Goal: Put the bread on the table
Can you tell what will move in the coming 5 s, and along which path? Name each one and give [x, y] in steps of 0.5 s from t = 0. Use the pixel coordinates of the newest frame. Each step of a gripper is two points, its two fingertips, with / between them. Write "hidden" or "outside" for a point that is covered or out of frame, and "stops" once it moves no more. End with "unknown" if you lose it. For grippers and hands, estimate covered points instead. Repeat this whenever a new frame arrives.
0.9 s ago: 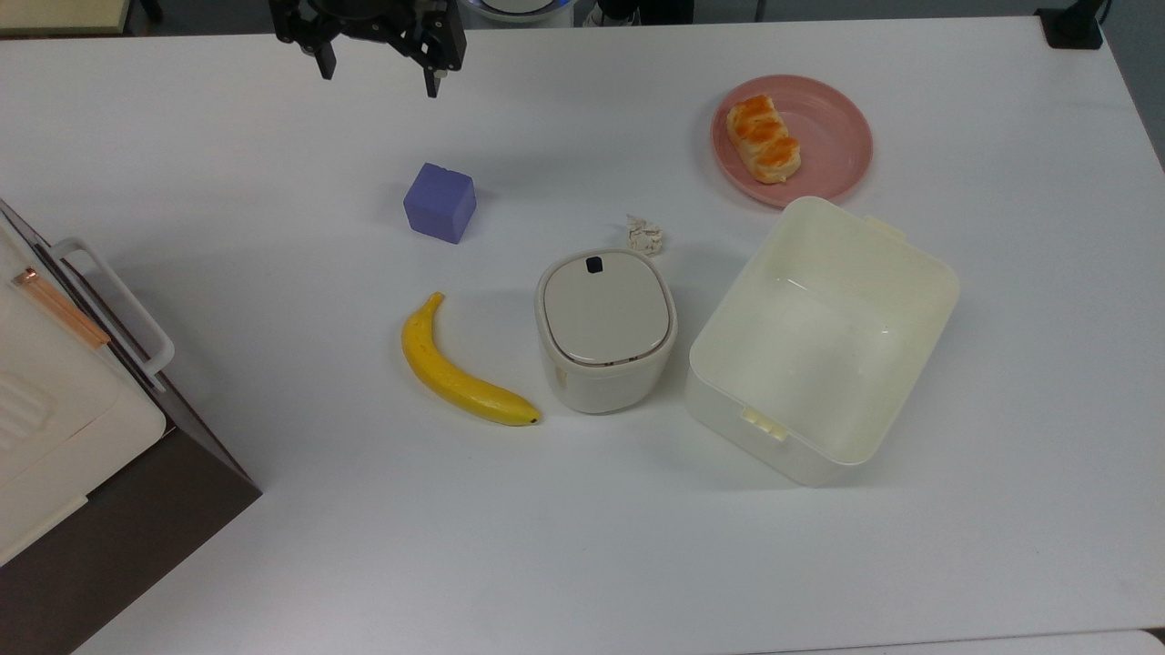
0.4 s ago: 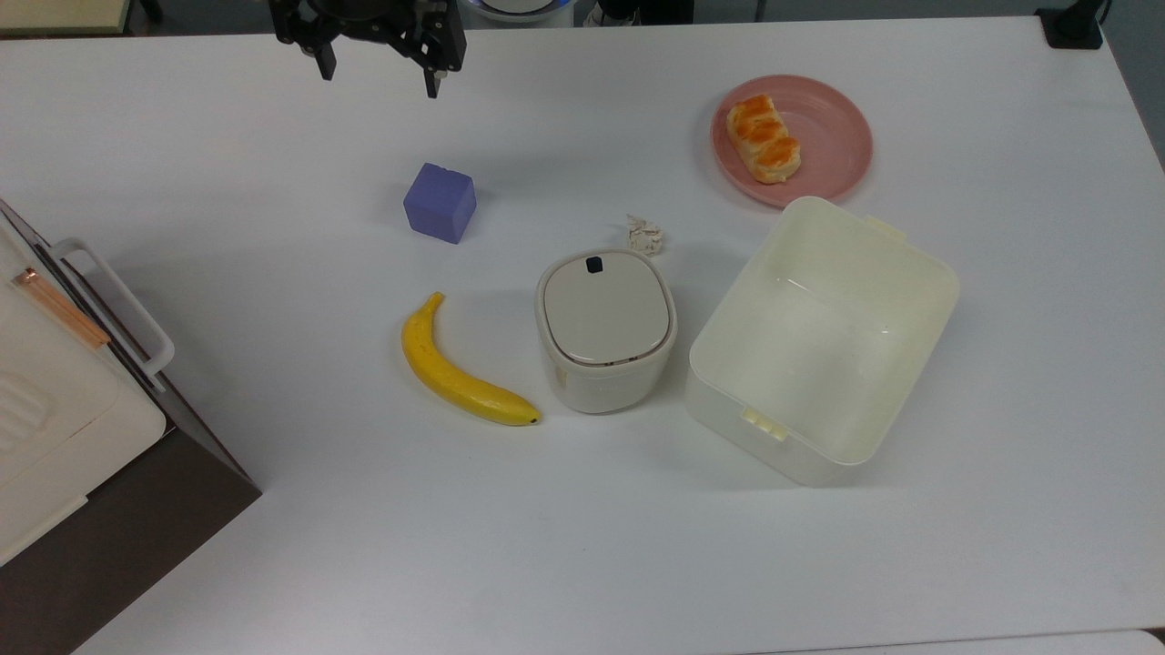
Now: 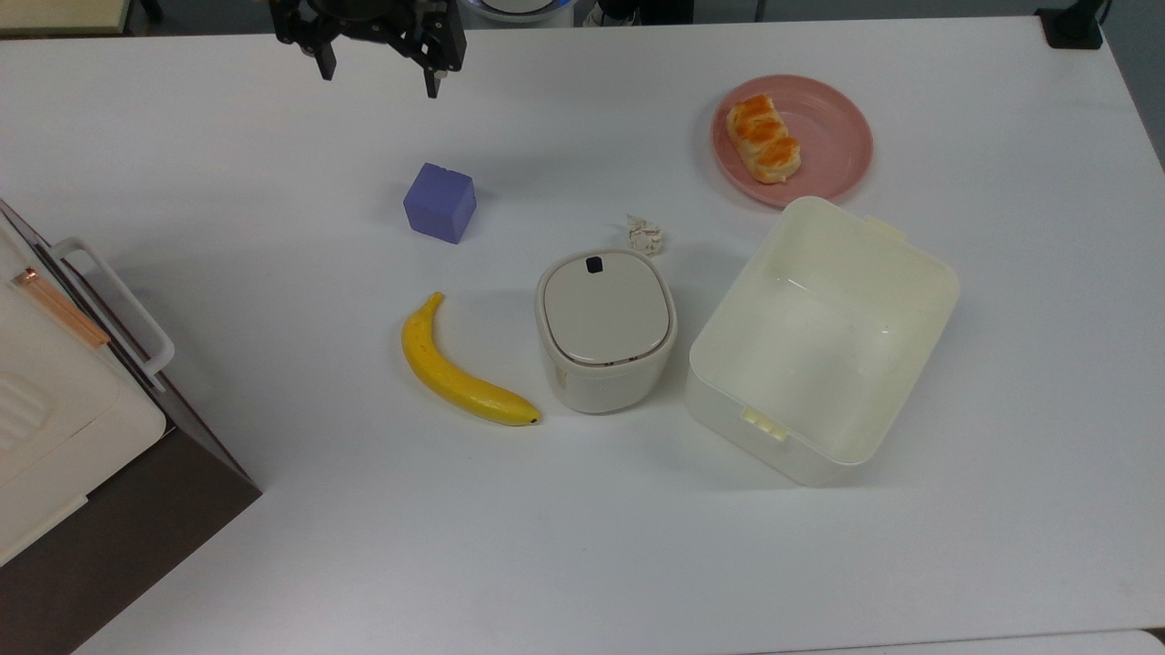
golden bread roll: [763, 138] [763, 138] [763, 138] [763, 138] [763, 138] [763, 138] [763, 138] [763, 138] [763, 140] [757, 145] [698, 173]
gripper: [333, 72]/[428, 89] [333, 74]/[429, 90] [333, 84]/[429, 99] [356, 105]/[449, 116] [401, 131]/[492, 137] [508, 166]/[595, 161] [677, 133]/[753, 119] [757, 119]/[820, 104] [752, 136]/[809, 125] [758, 142]/[780, 138] [642, 146]/[673, 141]

